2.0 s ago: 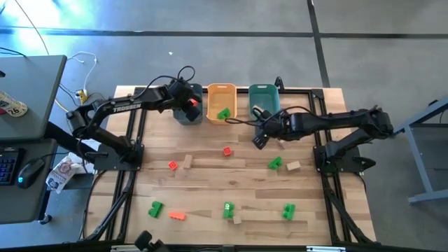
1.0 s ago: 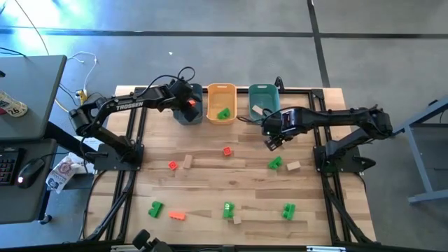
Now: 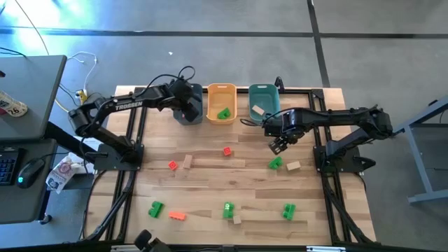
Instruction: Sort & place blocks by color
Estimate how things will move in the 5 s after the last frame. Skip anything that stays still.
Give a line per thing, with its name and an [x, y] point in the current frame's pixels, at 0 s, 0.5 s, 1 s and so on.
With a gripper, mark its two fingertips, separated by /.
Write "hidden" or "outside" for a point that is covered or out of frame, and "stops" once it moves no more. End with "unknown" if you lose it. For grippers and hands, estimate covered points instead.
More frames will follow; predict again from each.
robot's left gripper: [187, 103]/[191, 107] [196, 105]/[199, 109] [198, 111]/[200, 117] [198, 111]/[200, 117] [198, 111]/[200, 116] [198, 111]/[200, 117] [198, 112]/[200, 117] [200, 118]/[202, 123] [192, 130]/[195, 135] [189, 140]/[192, 145] [183, 154]/[185, 159]
robot's right gripper: [282, 145]/[291, 139] [282, 140]/[290, 133] [279, 143]/[286, 136] [280, 146]/[287, 140] [281, 144]/[285, 141] [274, 146]/[277, 143] [262, 127]/[265, 124] [262, 106]/[266, 103] [261, 111]/[264, 108] stops

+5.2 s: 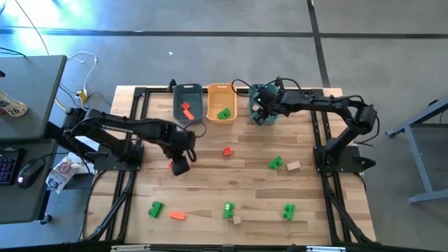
long red brick: [177, 216] [177, 216] [177, 216] [177, 216] [177, 216] [177, 216] [181, 210] [189, 192] [196, 169] [200, 143] hidden
robot's left gripper: [181, 159]/[183, 165] [176, 174]/[177, 180] [175, 191]/[174, 201] [173, 200]/[172, 210] [174, 208]/[173, 217] [174, 211]/[173, 220] [176, 212]/[175, 215] [184, 198]/[184, 202] [193, 168]/[193, 171] [196, 137]/[196, 140] [190, 115]/[191, 118]
robot's right gripper: [261, 111]/[267, 106] [254, 108]/[261, 103] [251, 111]/[257, 105] [250, 113]/[256, 107] [251, 113]/[256, 107] [251, 113]/[256, 108] [247, 120]/[253, 114] [246, 131]/[250, 124] [251, 143]/[254, 135] [252, 142]/[255, 134] [262, 146]/[265, 138]

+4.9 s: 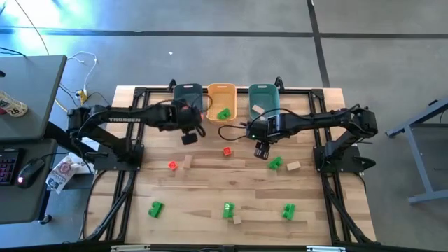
robot's left gripper: [192, 118]/[193, 121] [185, 109]/[187, 112] [184, 109]/[186, 111] [185, 109]/[187, 112] [186, 109]/[188, 113] [185, 109]/[189, 114] [188, 110]/[192, 116] stops
robot's right gripper: [259, 145]/[262, 137] [270, 151]/[272, 142] [274, 159]/[274, 150] [276, 166]/[275, 157] [277, 167]/[274, 158] [277, 167]/[274, 159] [276, 168]/[273, 159] [275, 168]/[272, 159] [276, 170]/[272, 160] [275, 168]/[273, 161] [270, 165]/[269, 159]

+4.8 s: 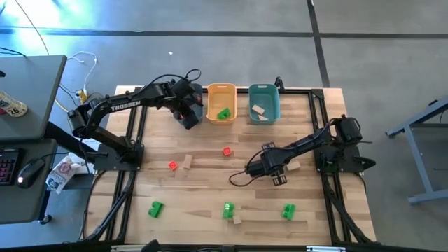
green brick: hidden [249, 129] [236, 126] [236, 126] hidden hidden hidden hidden hidden [233, 128] hidden
robot's left gripper: [191, 111]/[194, 116] [193, 116]/[196, 122] [194, 123]/[196, 130] stops
robot's right gripper: [274, 167]/[272, 161] [257, 157]/[257, 154] [251, 150]/[251, 149] [239, 146]/[238, 137] [234, 138]/[233, 128] [234, 133]/[233, 124] [236, 140]/[235, 131] [238, 147]/[237, 139] [236, 146]/[234, 138] [239, 144]/[236, 136] [240, 147]/[238, 140]

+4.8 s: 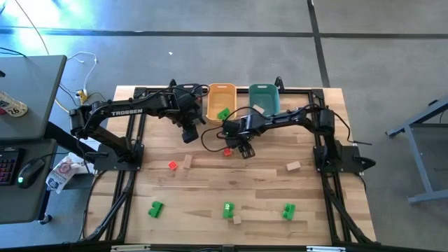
green brick: hidden hidden hidden [223, 114] [223, 107] [224, 105] [224, 108] [226, 112] stops
robot's left gripper: [193, 124]/[195, 130] [193, 124]/[195, 130] [193, 124]/[195, 130] [193, 125]/[195, 132] [191, 128]/[193, 135] [186, 140]/[188, 147] [182, 157]/[186, 164] [181, 161]/[186, 166] [183, 157]/[190, 161] [185, 158]/[191, 162] [185, 161]/[191, 164]
robot's right gripper: [240, 147]/[238, 139] [240, 145]/[239, 141] [233, 140]/[232, 136] [221, 114]/[221, 109] [220, 103]/[221, 98] [220, 108]/[222, 104] [222, 110]/[224, 104] [222, 111]/[226, 102] [221, 100]/[225, 90] [223, 95]/[226, 85] [225, 94]/[229, 84]

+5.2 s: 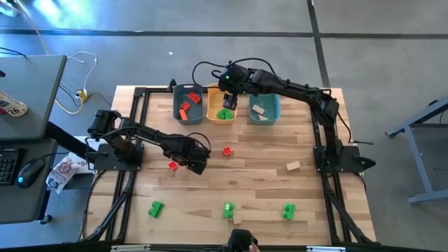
wooden block: hidden hidden hidden hidden hidden [230, 155] [234, 152] [237, 148] [237, 145] [236, 143] [234, 139]
robot's left gripper: [184, 161]/[191, 165] [184, 162]/[189, 166] [186, 161]/[188, 165] [196, 162]/[198, 166] [210, 161]/[212, 166] [223, 158]/[225, 162] [234, 153]/[235, 157] [238, 147]/[239, 152] [238, 144]/[240, 150] [239, 142]/[240, 148] [234, 140]/[237, 149]
robot's right gripper: [225, 94]/[229, 84] [226, 95]/[229, 84] [238, 110]/[239, 98] [242, 130]/[241, 119] [248, 149]/[245, 138] [243, 152]/[240, 140] [242, 152]/[239, 140] [243, 151]/[240, 139] [242, 150]/[239, 138] [241, 145]/[240, 140] [247, 138]/[246, 133]

